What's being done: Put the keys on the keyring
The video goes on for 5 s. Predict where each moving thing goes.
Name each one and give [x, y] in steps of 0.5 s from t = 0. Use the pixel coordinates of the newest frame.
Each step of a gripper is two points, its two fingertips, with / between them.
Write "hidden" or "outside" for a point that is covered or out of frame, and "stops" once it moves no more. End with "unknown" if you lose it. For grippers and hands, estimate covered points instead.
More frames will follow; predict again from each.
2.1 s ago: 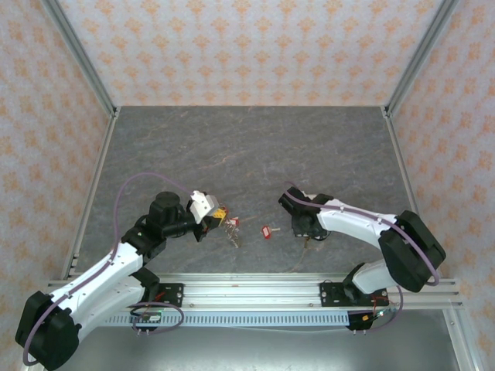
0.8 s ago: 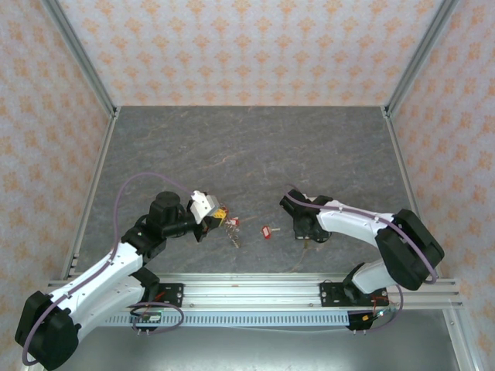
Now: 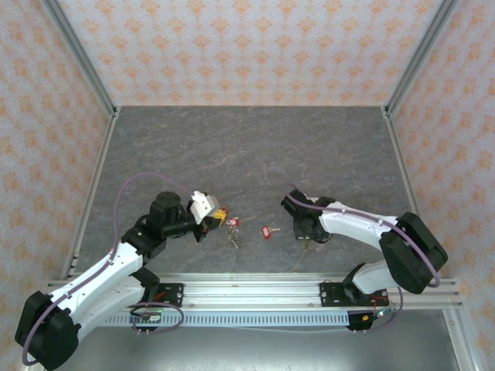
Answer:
keyring with chain and red tag: [231, 228] [231, 228] [231, 228] [231, 228] [231, 228] [233, 229] [236, 233] [239, 236] stops
key with yellow tag: [306, 242] [306, 242] [306, 242] [306, 242] [293, 237] [273, 230] [270, 229] [265, 226] [256, 222] [252, 221] [247, 221]
robot's left gripper: [225, 215]/[225, 215] [225, 215]/[225, 215] [225, 215]/[225, 215] [225, 215]/[225, 215] [225, 215]/[225, 215] [226, 216]/[226, 216] [232, 225]/[232, 225] [236, 224]/[236, 224] [238, 222]/[238, 222] stops
robot's right gripper: [308, 231]/[311, 231] [308, 231]/[310, 231] [308, 231]/[310, 231] [309, 232]/[310, 232] [305, 231]/[305, 231] [283, 222]/[283, 222] [271, 221]/[271, 221] [264, 222]/[264, 222] [254, 217]/[254, 217] [249, 219]/[249, 219] [243, 218]/[243, 218]

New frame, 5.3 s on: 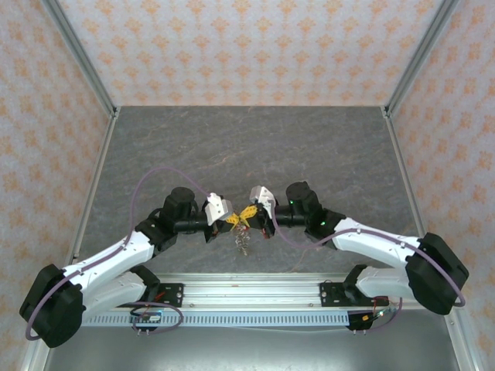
robot's right gripper: [242, 216]/[242, 216] [241, 214]/[241, 214] [244, 212]/[244, 212] [244, 214]/[245, 212] [251, 213]/[252, 210] [250, 220]/[251, 213] [244, 222]/[245, 215] [244, 221]/[244, 220] stops

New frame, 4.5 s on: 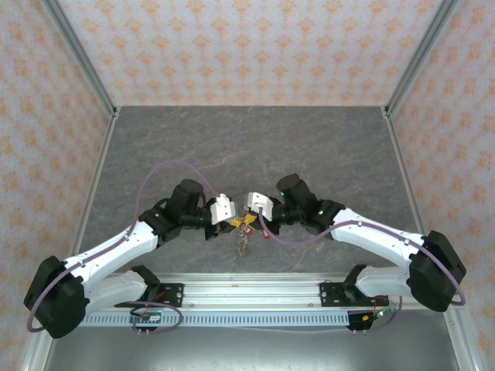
keyring with chain and red tag: [244, 233] [244, 234] [243, 234] [244, 234] [245, 233] [245, 230] [246, 227] stops
key with yellow tag: [241, 223] [241, 223] [241, 223] [242, 223] [243, 222] [244, 219] [244, 216] [241, 214] stops
robot's left gripper: [240, 220]/[240, 223] [240, 218]/[241, 221] [241, 219]/[241, 219] [243, 220]/[243, 220] [243, 216]/[243, 218] [246, 196]/[248, 201] [240, 206]/[241, 215] [241, 204]/[242, 213] [236, 201]/[238, 210] [238, 203]/[240, 211] [239, 206]/[240, 209]
robot's right gripper: [246, 220]/[246, 220] [246, 221]/[246, 221] [245, 219]/[245, 219] [246, 221]/[246, 219] [248, 219]/[248, 219] [249, 210]/[249, 210] [253, 211]/[253, 211] [246, 207]/[246, 207] stops

